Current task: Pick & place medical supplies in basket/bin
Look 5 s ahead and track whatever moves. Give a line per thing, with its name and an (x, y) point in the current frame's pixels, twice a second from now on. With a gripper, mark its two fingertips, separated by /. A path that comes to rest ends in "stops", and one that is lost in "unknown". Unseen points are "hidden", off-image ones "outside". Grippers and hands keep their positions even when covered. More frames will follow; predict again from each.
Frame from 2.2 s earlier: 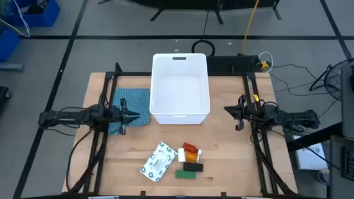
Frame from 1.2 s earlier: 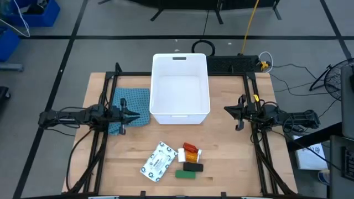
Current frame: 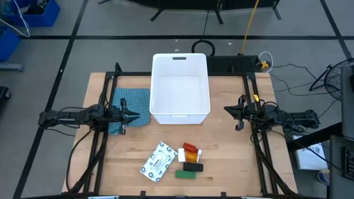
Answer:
robot's left gripper: (140, 115)/(140, 117) (140, 115)/(140, 117) (140, 115)/(140, 117) (140, 115)/(140, 117) (140, 114)/(140, 116) (139, 112)/(139, 115) (139, 112)/(139, 114) (139, 111)/(139, 114) (139, 110)/(139, 112) (138, 107)/(138, 109) (138, 107)/(138, 109)
robot's right gripper: (224, 109)/(224, 109) (224, 109)/(224, 109) (224, 109)/(224, 109) (224, 109)/(224, 109) (224, 109)/(224, 109) (224, 108)/(224, 108) (229, 115)/(229, 113) (214, 135)/(213, 127) (196, 155)/(196, 145) (197, 169)/(198, 158) (196, 173)/(196, 163)

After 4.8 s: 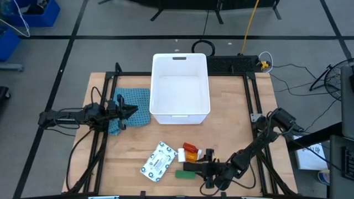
black bandage roll: (193, 167) (193, 167) (195, 165) (197, 163) (199, 160) (211, 127) (198, 88) (178, 72) (177, 80) (176, 88) (181, 97)
green bandage roll: (185, 175) (185, 175) (185, 174) (186, 172) (186, 171) (186, 167) stops
robot's right gripper: (195, 173)/(195, 162) (197, 173)/(197, 163) (197, 175)/(196, 165) (196, 172)/(196, 168) (204, 161)/(203, 157) (217, 135)/(217, 131) (202, 86)/(203, 82) (181, 79)/(182, 76) (179, 90)/(179, 87) (179, 92)/(179, 87) (180, 86)/(181, 77)

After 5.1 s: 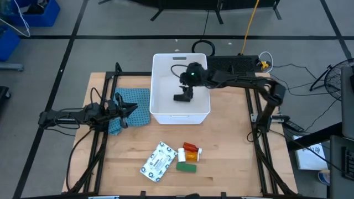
robot's left gripper: (137, 104)/(138, 106) (138, 105)/(139, 107) (138, 105)/(139, 107) (139, 107)/(139, 109) (140, 113)/(140, 115) (143, 120)/(143, 121) (154, 146)/(154, 148) (150, 158)/(147, 169) (148, 170)/(145, 180) (151, 168)/(147, 176) (150, 173)/(148, 175)
robot's right gripper: (180, 85)/(181, 76) (198, 92)/(198, 89) (214, 110)/(214, 110) (219, 115)/(219, 115) stops

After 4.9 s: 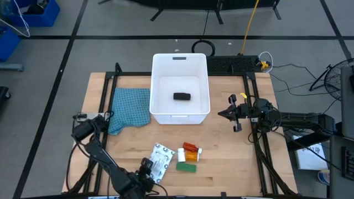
white packet with blue print: (158, 163) (158, 164) (146, 163) (140, 144) (150, 129) (163, 116) (176, 103) (180, 102) (181, 104) (183, 106) (184, 107)
robot's left gripper: (150, 171)/(148, 176) (149, 173)/(149, 173) (138, 154)/(138, 154) (128, 137)/(128, 137) (116, 104)/(116, 104) (124, 83)/(124, 83) (173, 91)/(173, 91) (179, 98)/(179, 98) (179, 101)/(180, 104) (180, 90)/(183, 101) (176, 84)/(179, 95)

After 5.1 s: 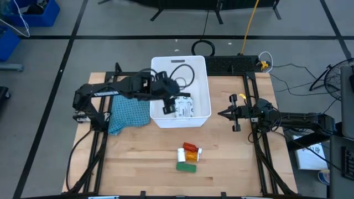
robot's left gripper: (174, 88)/(176, 96) (157, 108)/(157, 108) (147, 118)/(147, 118) stops
robot's right gripper: (218, 114)/(218, 114) (218, 114)/(218, 114) (217, 114)/(217, 114) (217, 112)/(217, 112) (213, 112)/(213, 112) (206, 133)/(206, 133) (197, 145)/(197, 145) (193, 150)/(194, 144) (193, 153)/(195, 146) (194, 153)/(195, 146) (198, 151)/(200, 144)

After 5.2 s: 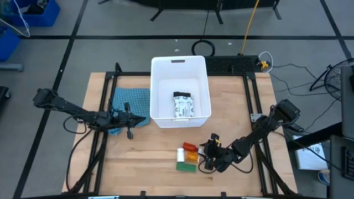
red pill bottle: (192, 148) (192, 148) (192, 148) (196, 145) (201, 141) (205, 133) (202, 108) (195, 94) (180, 98) (175, 99) (176, 99)
robot's right gripper: (197, 153)/(199, 146) (198, 154)/(199, 147) (196, 154)/(198, 147) (196, 153)/(197, 149) (198, 152)/(198, 148) (217, 137)/(216, 132) (222, 121)/(222, 116) (194, 88)/(195, 83) (180, 96)/(181, 92) (182, 102)/(182, 98) (183, 97)/(184, 89)

